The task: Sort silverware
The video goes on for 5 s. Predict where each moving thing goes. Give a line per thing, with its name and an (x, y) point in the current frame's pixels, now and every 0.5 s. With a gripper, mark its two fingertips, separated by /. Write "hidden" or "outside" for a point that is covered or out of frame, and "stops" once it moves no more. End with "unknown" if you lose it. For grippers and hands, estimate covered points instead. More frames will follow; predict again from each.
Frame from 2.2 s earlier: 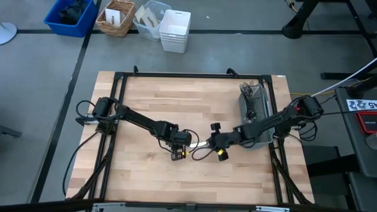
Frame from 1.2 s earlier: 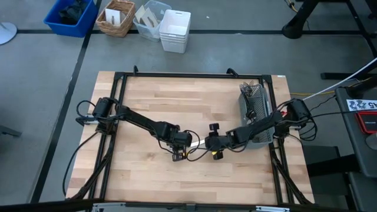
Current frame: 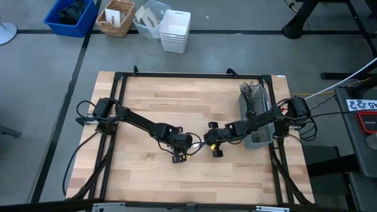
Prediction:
silver table knife: (191, 146) (191, 147) (191, 147) (190, 148) (188, 149) (187, 151) (189, 151) (188, 151) (190, 153) stops
robot's left gripper: (184, 148)/(184, 149) (184, 144)/(184, 149) (182, 144)/(183, 147) (181, 150)/(181, 151) (181, 152)/(181, 154) (182, 152)/(182, 154) (182, 153)/(182, 155) (182, 153)/(182, 154) (182, 155)/(183, 156) (185, 155)/(185, 156) (185, 156)/(185, 157)
robot's right gripper: (206, 144)/(206, 143) (205, 145)/(205, 143) (204, 149)/(204, 148) (206, 149)/(206, 147) (208, 152)/(207, 150) (208, 152)/(207, 150) (208, 154)/(206, 148) (209, 157)/(207, 150) (207, 153)/(206, 145) stops

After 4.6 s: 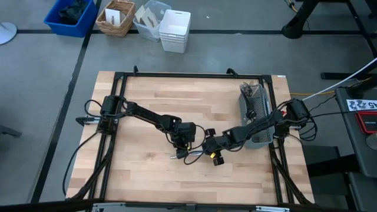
silver table knife: (191, 154) (191, 155) (193, 154) (196, 152) (195, 145) (200, 130) (209, 131) (216, 132) hidden hidden hidden
robot's left gripper: (185, 155)/(185, 156) (185, 156)/(185, 157) (187, 157)/(187, 158) (187, 157)/(187, 158) (188, 150)/(188, 151) (188, 139)/(188, 140) (207, 133)/(207, 134) (215, 134)/(215, 137) (218, 129)/(218, 136) (219, 130)/(219, 133) (219, 132)/(219, 132)
robot's right gripper: (205, 154)/(204, 147) (206, 153)/(204, 146) (205, 152)/(204, 148) (207, 152)/(206, 152) (213, 145)/(213, 145) (226, 129)/(226, 128) (228, 133)/(228, 133) stops

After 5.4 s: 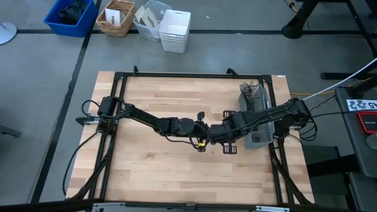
silver table knife: hidden hidden (221, 128) (224, 125) (225, 124) (225, 124) (227, 118) (229, 111) (240, 104) (248, 101) (250, 101)
robot's left gripper: (219, 132)/(219, 132) (217, 132)/(217, 132) (214, 128)/(214, 128) (220, 126)/(220, 126) (220, 126)/(220, 126) (220, 125)/(220, 125) (219, 126)/(219, 126) (223, 116)/(223, 116) (238, 99)/(238, 99) (249, 98)/(249, 98) (248, 100)/(249, 101)
robot's right gripper: (226, 137)/(226, 133) (224, 134)/(224, 130) (236, 116)/(238, 111) (238, 116)/(241, 112) (228, 117)/(231, 113) (218, 117)/(221, 113) (215, 116)/(218, 112) (225, 108)/(228, 104) stops

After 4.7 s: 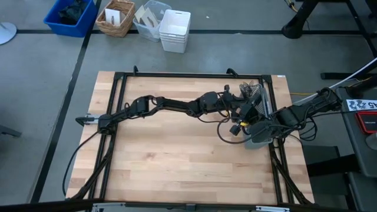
robot's left gripper: (249, 100)/(249, 100) (248, 100)/(249, 102) (239, 93)/(240, 96) (190, 98)/(190, 101) (151, 112)/(151, 114) (148, 114)/(148, 117) (147, 111)/(148, 113) (149, 112)/(149, 115) stops
robot's right gripper: (227, 107)/(230, 103) (227, 107)/(230, 103) (238, 103)/(241, 99) (245, 116)/(245, 111) (248, 128)/(247, 123) (244, 133)/(243, 129) (234, 128)/(233, 124) (239, 125)/(239, 120) stops

